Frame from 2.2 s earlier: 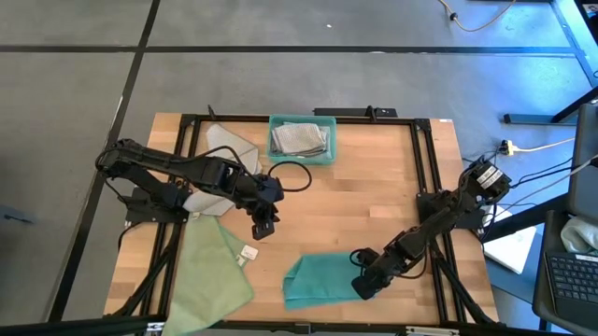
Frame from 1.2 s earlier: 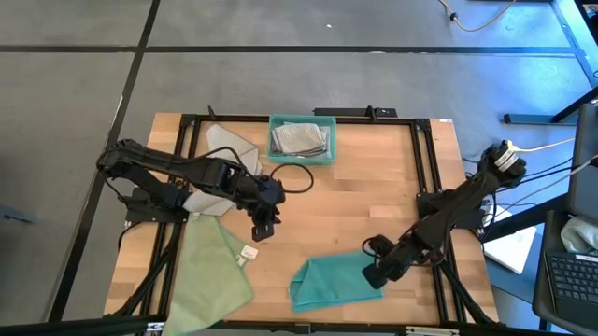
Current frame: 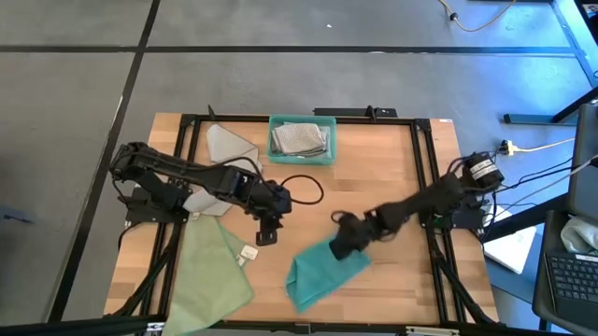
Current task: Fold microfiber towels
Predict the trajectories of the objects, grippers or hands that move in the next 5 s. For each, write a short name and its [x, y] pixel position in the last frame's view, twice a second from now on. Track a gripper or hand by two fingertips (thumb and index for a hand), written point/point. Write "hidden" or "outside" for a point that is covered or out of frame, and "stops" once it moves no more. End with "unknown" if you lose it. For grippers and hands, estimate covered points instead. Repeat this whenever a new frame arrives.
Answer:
teal microfiber towel: [325, 270] [328, 226] [335, 221] stops
robot's left gripper: [282, 219]/[282, 227] [269, 208]/[270, 216] [299, 215]/[299, 223] [305, 230]/[305, 239] [301, 222]/[301, 231] [303, 227]/[302, 236] [304, 221]/[303, 230] [302, 227]/[301, 236] [299, 218]/[299, 227] [295, 216]/[295, 225] [293, 219]/[293, 220]
robot's right gripper: [340, 252]/[348, 248] [339, 210]/[347, 206] [344, 204]/[350, 201] [359, 233]/[362, 229] [361, 251]/[365, 246] [358, 245]/[361, 240] [357, 242]/[361, 239] [357, 241]/[361, 237] [357, 240]/[361, 237] [354, 255]/[359, 250] [341, 262]/[348, 259]

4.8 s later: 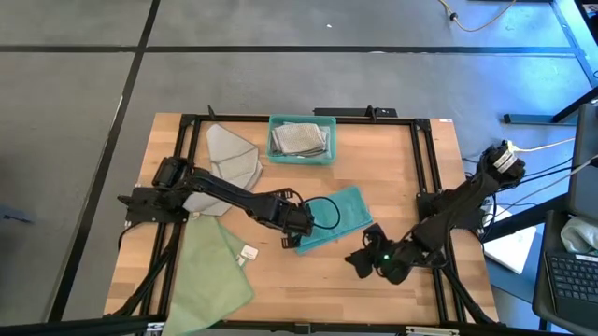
teal microfiber towel: [331, 219] [331, 219] [330, 219] [329, 219] [329, 219] [329, 219] [329, 219] [329, 220] [328, 220] [326, 220] [317, 220]
robot's left gripper: [296, 215]/[297, 220] [300, 228]/[300, 229] [293, 218]/[293, 222] [294, 221]/[293, 225] [297, 227]/[297, 232] [295, 222]/[294, 228] [297, 219]/[296, 225] [295, 219]/[294, 225] [295, 221]/[295, 225] [294, 225]/[294, 225] [290, 217]/[290, 217]
robot's right gripper: [345, 260]/[352, 256] [340, 262]/[346, 258] [325, 247]/[330, 239] [316, 251]/[319, 245] [314, 247]/[318, 241] stops

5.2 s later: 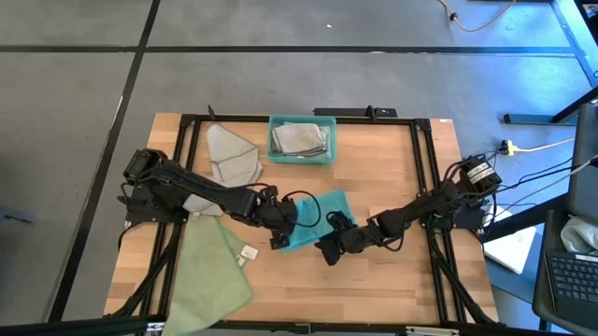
teal microfiber towel: [313, 220] [305, 224] [302, 225] [297, 225] [294, 227] [296, 227] [296, 228] [296, 228] [298, 227] [305, 225] [300, 224]
robot's left gripper: [288, 219]/[288, 219] [284, 223]/[284, 223] [283, 224]/[283, 224] [268, 219]/[268, 219] [249, 221]/[249, 221] [249, 218]/[249, 218] [263, 222]/[263, 222] [262, 224]/[262, 224] [255, 221]/[255, 221] [273, 222]/[273, 222] [274, 215]/[274, 215]
robot's right gripper: [315, 245]/[319, 240] [321, 244]/[326, 238] [320, 226]/[326, 221] [322, 233]/[326, 226] [327, 238]/[331, 231] [329, 239]/[333, 232] [324, 227]/[328, 221] [317, 209]/[322, 203] [319, 210]/[324, 203] [330, 207]/[335, 200] [318, 218]/[323, 211]

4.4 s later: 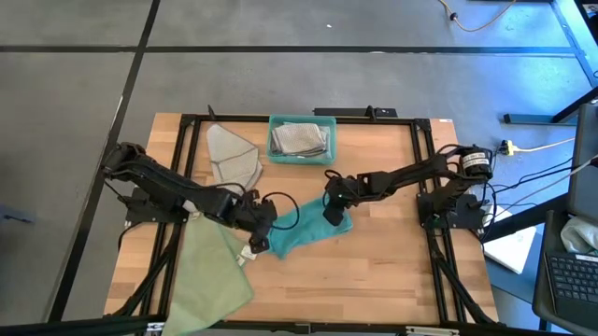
teal microfiber towel: [306, 225] [301, 224] [296, 223] [301, 222] [312, 220] [315, 218] stops
hand on the left: outside outside outside outside [12, 68]/[11, 75] [94, 85]/[93, 91] [169, 69]/[165, 76] [251, 78]/[247, 84] [371, 52]/[366, 60] [431, 48]/[423, 53] [505, 43]/[499, 49]
hand on the right: outside outside outside outside [79, 4]/[89, 9] [132, 13]/[139, 19] outside outside outside outside outside
robot's left gripper: [271, 224]/[271, 224] [274, 216]/[274, 216] [274, 216]/[274, 216] [286, 213]/[286, 213] [313, 206]/[313, 206] [324, 202]/[324, 202] [323, 190]/[323, 190] [326, 206]/[326, 208] [324, 196]/[326, 204] [308, 187]/[310, 196] [273, 158]/[276, 167]
robot's right gripper: [329, 208]/[334, 201] [318, 211]/[322, 204] [315, 235]/[319, 228] [323, 225]/[329, 219] [334, 244]/[336, 239] [338, 258]/[341, 252] [332, 262]/[335, 257] [331, 262]/[335, 256] [331, 262]/[335, 256] [326, 247]/[330, 241] [312, 225]/[319, 218]

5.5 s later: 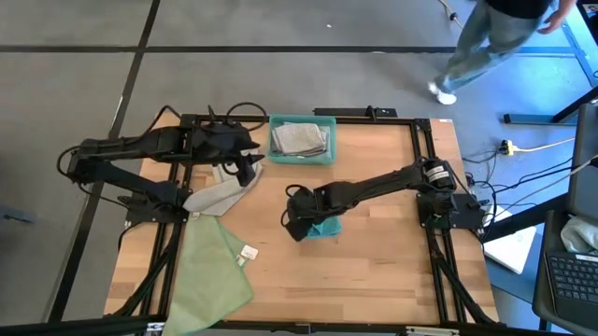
hand on the left: [545, 23]/[539, 33] [562, 39]/[558, 46] [567, 44]/[562, 52] [555, 31]/[550, 37] outside outside outside outside outside outside outside
hand on the right: outside outside outside [441, 3]/[436, 6] [421, 16]/[417, 22] outside outside outside outside outside outside
robot's left gripper: [260, 147]/[265, 156] [260, 149]/[264, 158] [261, 156]/[265, 165] [260, 159]/[264, 168] [258, 160]/[262, 169] [258, 158]/[262, 167] [258, 158]/[262, 167] [258, 158]/[262, 167] [259, 164]/[262, 173] stops
robot's right gripper: [301, 224]/[308, 218] [304, 232]/[311, 226] [309, 228]/[319, 219] [303, 225]/[313, 216] [309, 227]/[317, 221] [331, 231]/[333, 229] [360, 239]/[371, 235] [336, 246]/[348, 242] [319, 245]/[330, 240] [358, 225]/[370, 223] [322, 227]/[332, 220]

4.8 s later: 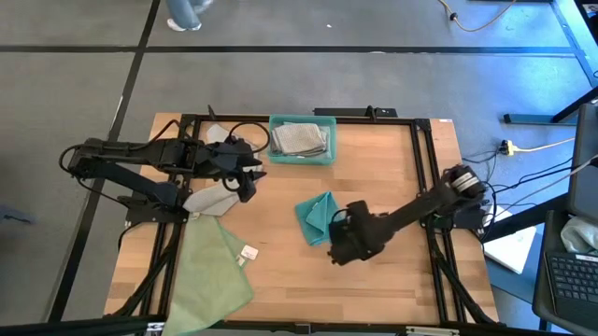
teal microfiber towel: [320, 218] [320, 218] [320, 218] [320, 218] [327, 224] [334, 229] [340, 234] stops
robot's left gripper: [263, 164]/[267, 173] [262, 164]/[266, 172] [262, 164]/[266, 173] [261, 158]/[266, 167] [261, 161]/[266, 169] [261, 161]/[266, 169] [261, 161]/[266, 169] [261, 163]/[266, 171] [262, 168]/[266, 176] [299, 211]/[296, 221] [320, 238]/[312, 244]
robot's right gripper: [350, 222]/[362, 220] [318, 229]/[325, 219] [309, 232]/[314, 221] [314, 231]/[319, 220] [319, 222]/[322, 218] [332, 236]/[332, 236] [347, 242]/[347, 241] [360, 252]/[364, 251] [369, 252]/[378, 250] [351, 258]/[362, 251] [365, 260]/[375, 253]

